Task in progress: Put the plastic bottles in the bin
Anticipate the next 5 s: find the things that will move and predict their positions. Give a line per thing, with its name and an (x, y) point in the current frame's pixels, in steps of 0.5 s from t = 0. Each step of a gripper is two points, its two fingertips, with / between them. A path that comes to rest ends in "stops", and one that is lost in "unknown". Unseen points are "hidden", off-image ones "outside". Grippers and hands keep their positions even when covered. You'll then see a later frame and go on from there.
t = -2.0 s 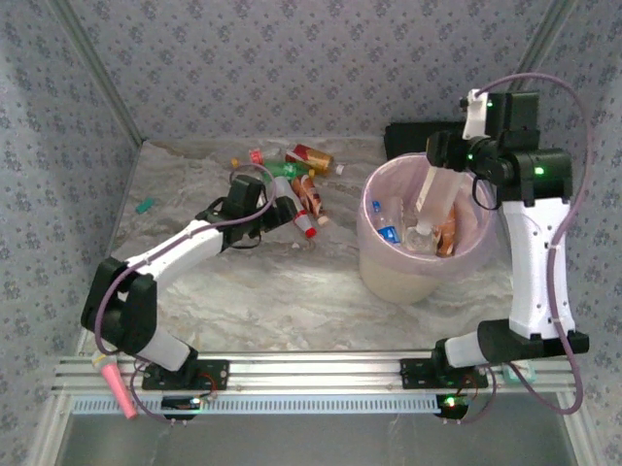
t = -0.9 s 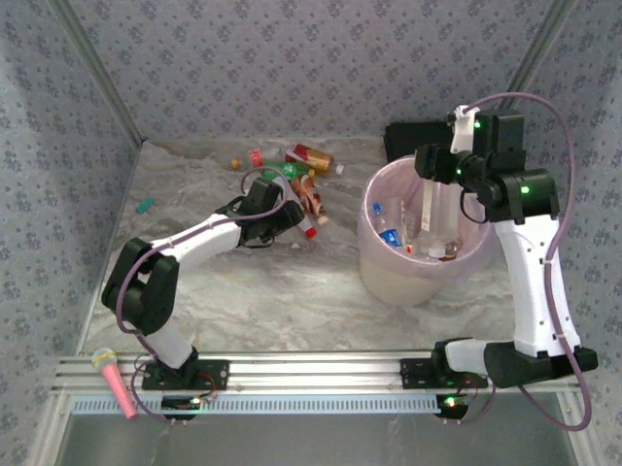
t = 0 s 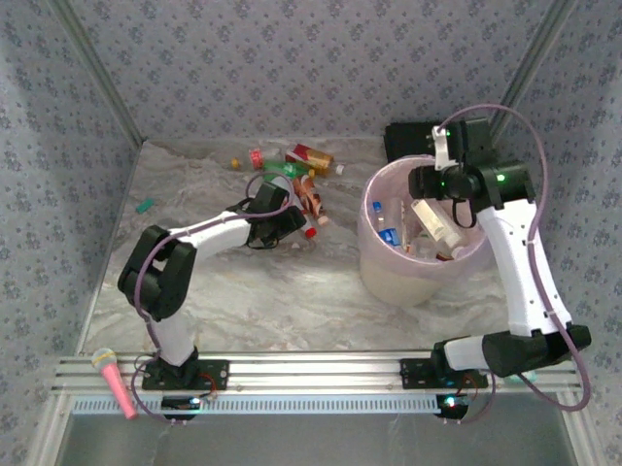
clear bottle with red cap: (294, 206) (294, 207) (289, 210) (284, 213) (286, 198) (288, 183) (300, 180) (307, 173) (338, 144) (427, 149) (422, 178)
robot's left gripper: (279, 236)/(299, 222) (288, 231)/(311, 217) (288, 230)/(305, 221) (281, 233)/(292, 227) (270, 214)/(279, 211) (290, 210)/(297, 209) (305, 207)/(310, 208) (307, 206)/(312, 207) (289, 202)/(312, 202) (285, 212)/(310, 203) (290, 212)/(315, 203)
robot's right gripper: (418, 183)/(444, 181) (416, 189)/(441, 188) (415, 186)/(442, 185) (412, 186)/(438, 186) (383, 181)/(404, 179) (319, 170)/(344, 164) (292, 159)/(319, 158) (294, 157)/(308, 157) (325, 118)/(340, 117) (425, 136)/(442, 138) (411, 182)/(427, 183)

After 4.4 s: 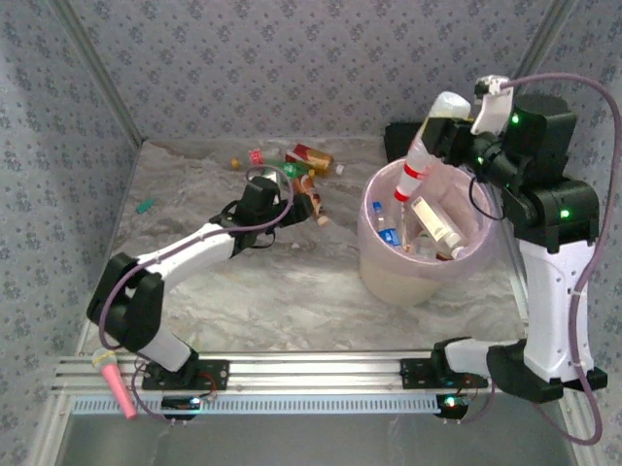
clear bottle with red cap: (429, 144) (423, 172) (417, 201) (412, 223) stops
brown coffee bottle: (311, 198) (311, 198) (311, 198) (311, 198) (312, 199) (310, 200) (305, 201) (299, 202) (297, 190) (295, 181) (300, 181)
robot's left gripper: (283, 213)/(308, 204) (290, 211)/(315, 202) (289, 218)/(314, 209) (290, 218)/(315, 210) (294, 216)/(321, 208) (296, 218)/(319, 211) (298, 218)/(312, 213) (295, 221)/(304, 219) (294, 215)/(303, 215) (296, 203)/(304, 204) (300, 203)/(307, 206)
robot's right gripper: (425, 123)/(442, 124) (412, 179)/(429, 180) (398, 205)/(414, 206) (392, 202)/(421, 205) (406, 192)/(435, 194) (404, 198)/(423, 199) (412, 185)/(435, 186) (399, 182)/(419, 183) (330, 170)/(357, 166) (286, 169)/(313, 166) (284, 169)/(307, 167)

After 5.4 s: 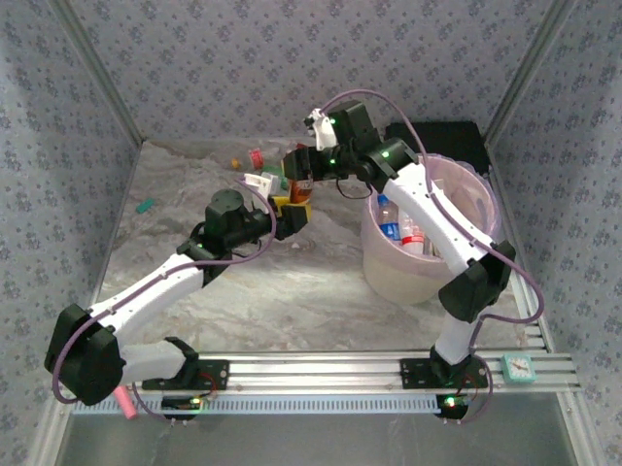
brown coffee bottle: (302, 181) (392, 164) (466, 162) (471, 204) (465, 210) stops
robot's left gripper: (298, 203)/(310, 208) (272, 197)/(297, 197) (256, 219)/(281, 205) (257, 221)/(280, 205) (257, 222)/(281, 206) (259, 221)/(282, 205) (260, 219)/(283, 203) (257, 208)/(277, 188) (273, 195)/(287, 171) (285, 193)/(296, 169) (288, 194)/(295, 178)
robot's right gripper: (285, 168)/(302, 167) (326, 143)/(345, 140) (469, 135)/(497, 135) (457, 176)/(481, 174) (450, 189)/(474, 188) (457, 175)/(481, 175) (455, 176)/(473, 177) (441, 166)/(466, 167) (425, 169)/(452, 169) (432, 177)/(459, 176) (436, 178)/(463, 177)

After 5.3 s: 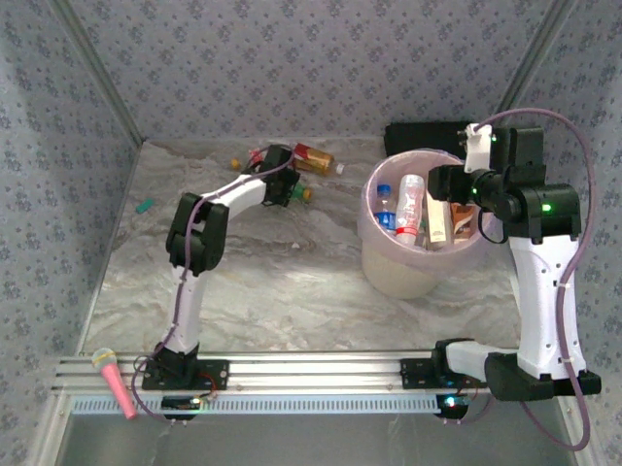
clear bottle with red cap: (408, 212) (408, 212) (408, 212) (408, 212) (408, 212) (408, 212) (409, 212) (409, 212) (414, 214) (419, 216) (431, 215)
green bottle with yellow cap: (286, 187) (282, 181) (291, 181) (303, 195) (311, 193) (319, 175) (359, 182) (398, 189) (398, 201) (398, 213) (404, 221)
robot's left gripper: (287, 197)/(293, 181) (280, 185)/(291, 172) (291, 191)/(302, 190) (305, 202)/(311, 207) (312, 202)/(318, 209) (304, 196)/(317, 213) (295, 194)/(315, 201) (256, 214)/(277, 198) stops
robot's right gripper: (435, 178)/(462, 177) (420, 179)/(445, 178) (342, 177)/(368, 169) (297, 183)/(319, 177) (294, 180)/(309, 177) (303, 157)/(320, 153) (419, 124)/(440, 125) (393, 163)/(413, 166) (380, 185)/(401, 188) (395, 172)/(424, 174) (393, 193)/(406, 193)

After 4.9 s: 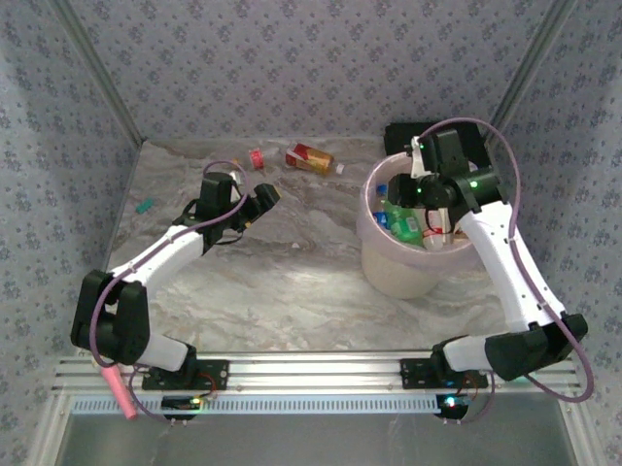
clear bottle with red cap: (430, 216) (432, 215) (421, 216) stops
amber bottle with red and gold label: (313, 159) (313, 159) (313, 159) (313, 159) (313, 159) (314, 159) (309, 169) (295, 195) (295, 193) (297, 190) (300, 190)
robot's left gripper: (256, 214)/(276, 196) (261, 207)/(280, 188) (272, 196)/(290, 173) (291, 178)/(308, 153) (297, 172)/(314, 149) (306, 171)/(316, 152) (303, 173)/(314, 158) (282, 201)/(296, 189) (281, 194)/(294, 191) (285, 191)/(296, 192) (286, 185)/(296, 188)
robot's right gripper: (393, 193)/(406, 193) (395, 186)/(410, 187) (393, 201)/(408, 201) (398, 194)/(415, 195) (402, 200)/(419, 200) (406, 203)/(423, 203) (408, 203)/(426, 203) (408, 203)/(426, 203) (375, 186)/(391, 184) (317, 176)/(342, 171) (292, 171)/(318, 165)

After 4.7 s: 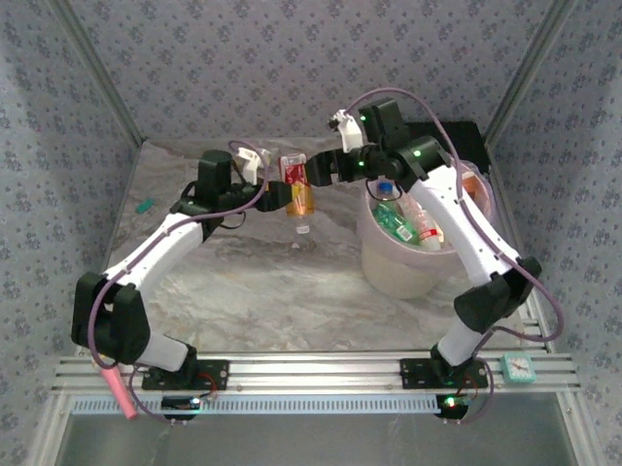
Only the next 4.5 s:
clear bottle with red cap: (417, 215) (417, 215) (417, 215) (417, 215) (417, 215) (416, 215) (414, 214) (415, 215) (421, 221) (426, 227)
green bottle with yellow cap: (396, 223) (396, 223) (396, 223) (396, 223) (396, 223) (395, 223) (394, 223) (394, 223) (399, 230) (405, 237)
amber bottle with red and gold label: (297, 190) (301, 190) (305, 190) (373, 144) (439, 131) (434, 152) (432, 150) (412, 147) (408, 155) (416, 152)
white bin with pink liner: (426, 222) (426, 222) (426, 222) (426, 222) (426, 222) (426, 222) (424, 222) (424, 222) (429, 228) (434, 234)
water bottle with blue cap and label: (387, 212) (387, 212) (387, 212) (387, 212) (387, 212) (387, 212) (386, 212) (386, 213) (392, 218) (397, 224)
robot's left gripper: (285, 189)/(296, 191) (290, 186)/(299, 190) (293, 186)/(302, 189) (282, 184)/(301, 189) (278, 192)/(299, 191) (273, 192)/(294, 190) stops
robot's right gripper: (307, 173)/(333, 167) (287, 170)/(311, 165) (292, 167)/(308, 164) (337, 124)/(355, 122) (436, 110)/(464, 108) (431, 137)/(458, 136) (425, 141)/(452, 139) (398, 127)/(425, 120) (398, 147)/(425, 140) (407, 149)/(434, 144)

